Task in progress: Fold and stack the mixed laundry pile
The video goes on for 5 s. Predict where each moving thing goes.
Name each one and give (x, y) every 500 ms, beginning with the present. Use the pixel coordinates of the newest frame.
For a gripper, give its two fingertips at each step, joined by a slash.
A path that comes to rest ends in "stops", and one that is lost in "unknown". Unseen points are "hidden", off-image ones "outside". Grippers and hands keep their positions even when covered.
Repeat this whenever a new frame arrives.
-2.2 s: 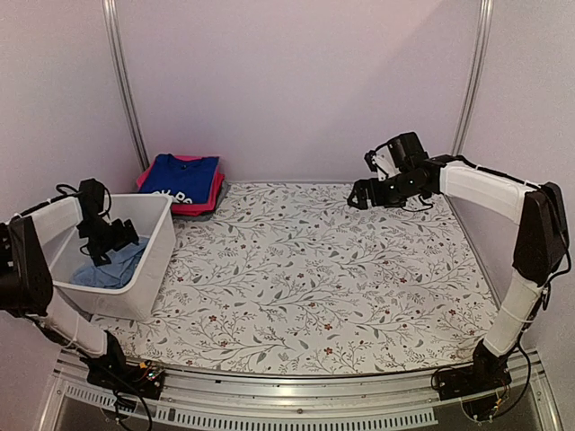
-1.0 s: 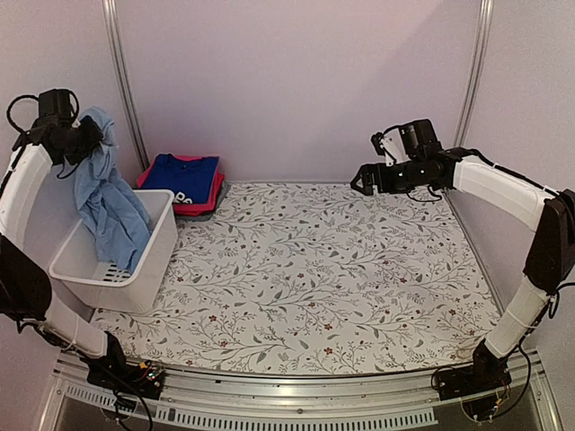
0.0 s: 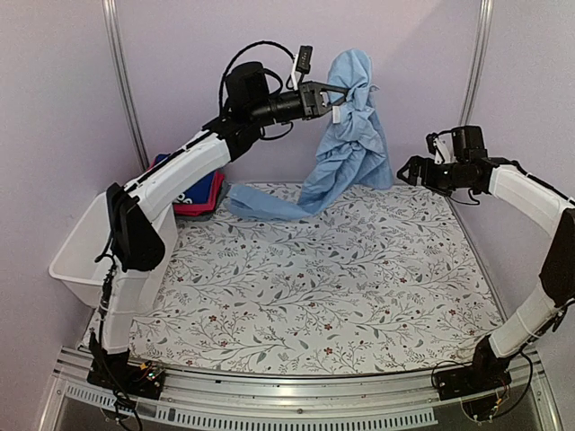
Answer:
light blue long-sleeved shirt: (340, 155) (342, 205) (317, 224) (322, 224) (330, 224) (338, 224) (335, 215) (305, 185) (275, 154) (319, 242) (344, 289)
robot's left gripper: (347, 93)/(348, 92) (302, 173)/(304, 171) (254, 198)/(270, 192) (274, 204)/(275, 204) (339, 157)/(340, 157) (315, 152)/(315, 152) (311, 155)/(311, 155) (264, 124)/(264, 124) (221, 30)/(222, 30) (296, 145)/(316, 142) (245, 204)/(269, 204)
robot's right gripper: (398, 175)/(423, 184) (406, 176)/(429, 188) (379, 193)/(398, 203) (365, 195)/(384, 205) (366, 195)/(384, 205) (322, 209)/(346, 209) (328, 222)/(351, 214) (329, 167)/(329, 167) (312, 70)/(313, 70) (415, 201)/(415, 201) (419, 237)/(448, 250)

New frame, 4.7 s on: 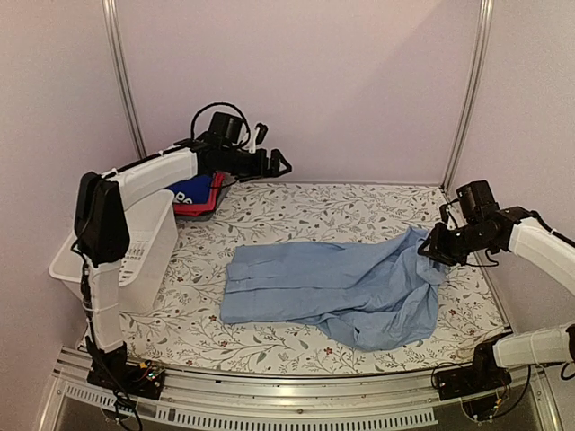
light blue long-sleeved shirt: (343, 289) (347, 289) (350, 289) (349, 283) (347, 267) (346, 256) (346, 247) (345, 241) (350, 265) stops
robot's left gripper: (266, 174)/(291, 170) (236, 241)/(259, 241) (218, 274)/(240, 270) (234, 267)/(234, 267) (231, 180)/(231, 180) (241, 132)/(241, 132) (231, 105)/(231, 105) (236, 76)/(236, 76) (317, 219)/(328, 234) (222, 228)/(239, 227) (218, 260)/(236, 258)
robot's right gripper: (418, 251)/(427, 255) (414, 219)/(443, 231) (395, 222)/(420, 231) (394, 220)/(417, 229) (392, 221)/(417, 227) (391, 228)/(417, 222) (378, 206)/(397, 196) (378, 179)/(379, 179) stops

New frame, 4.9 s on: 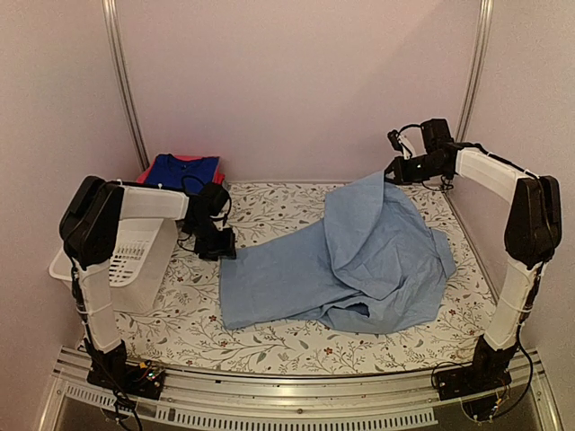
light blue long-sleeved shirt: (350, 264) (351, 260) (324, 179) (320, 112) (315, 138) (310, 226) (334, 244) (335, 250) stops
robot's left gripper: (218, 260)/(236, 258) (231, 255)/(231, 255) (216, 93)/(216, 93) (200, 0)/(200, 0) outside (214, 101)/(215, 101) (205, 148)/(230, 142) (232, 186)/(257, 184) (245, 237)/(267, 237) (235, 256)/(257, 257) (235, 256)/(256, 257)
robot's right gripper: (381, 178)/(381, 178) (383, 175)/(383, 175) (412, 96)/(412, 96) (458, 17)/(459, 17) outside (427, 106)/(427, 106) (396, 143)/(423, 145) (399, 195)/(420, 201) (394, 237)/(413, 248) (404, 260)/(416, 268) (405, 254)/(414, 261)

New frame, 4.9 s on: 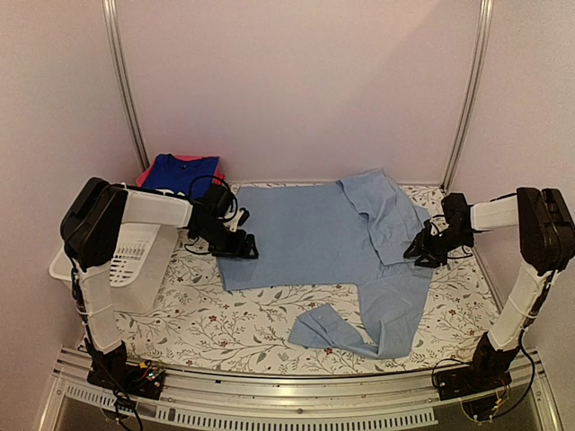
light blue long-sleeved shirt: (333, 253) (333, 253) (332, 252) (331, 251) (331, 250) (331, 250) (330, 255) (328, 266) (326, 276) stops
robot's left gripper: (235, 255)/(257, 257) (235, 255)/(256, 256) (235, 253)/(256, 254) (233, 252)/(255, 252) (232, 250)/(254, 250) (233, 236)/(255, 235) (242, 237)/(263, 237) (227, 254)/(247, 255) (226, 255)/(246, 256) (226, 252)/(246, 252) (226, 250)/(246, 251)
robot's right gripper: (405, 255)/(415, 263) (409, 251)/(410, 251) (404, 243)/(416, 251) (400, 248)/(400, 248) (386, 136)/(386, 136) (374, 185)/(383, 203) (382, 209)/(396, 222) (388, 240)/(403, 255) (429, 196)/(434, 203) (419, 225)/(423, 230) (412, 224)/(415, 231)

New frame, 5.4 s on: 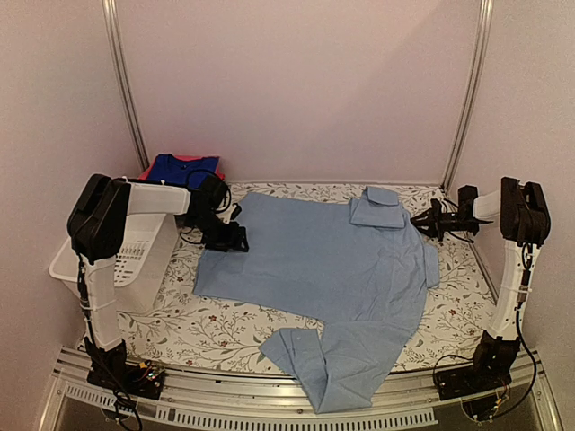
light blue long-sleeved shirt: (323, 279) (323, 279) (323, 279) (323, 278) (323, 278) (323, 278) (323, 278) (323, 278) (323, 278) (324, 275) (329, 268)
robot's right gripper: (410, 221)/(411, 226) (411, 225)/(412, 232) (419, 233)/(419, 237) (424, 232)/(424, 238) (424, 239)/(425, 245) (422, 234)/(422, 240) (422, 238)/(422, 240) (420, 236)/(421, 238) (418, 237)/(419, 240) (426, 238)/(426, 238) (427, 220)/(427, 220)

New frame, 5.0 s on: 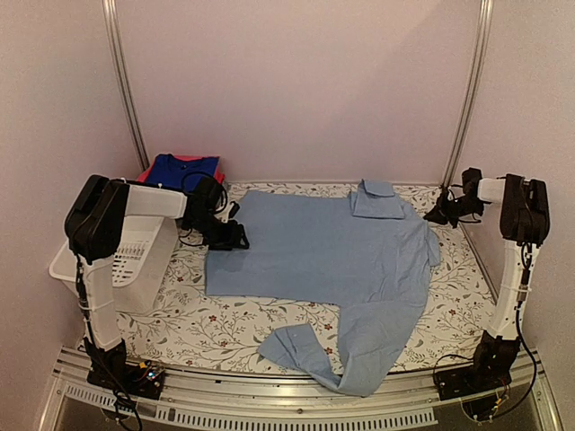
robot's left gripper: (231, 251)/(247, 249) (219, 240)/(246, 234) (210, 251)/(236, 240) (205, 274)/(234, 262) (200, 279)/(230, 266) (196, 283)/(227, 270) (197, 299)/(219, 289) (201, 300)/(222, 290) (202, 301)/(223, 291) (201, 301)/(222, 291) (206, 298)/(221, 291)
robot's right gripper: (426, 217)/(426, 218) (420, 193)/(431, 203) (427, 209)/(438, 222) (410, 298)/(423, 307) (408, 324)/(420, 330) (410, 331)/(413, 332) (406, 307)/(406, 307) (410, 329)/(424, 332) (410, 328)/(422, 330) (412, 327)/(413, 327) (409, 323)/(409, 323)

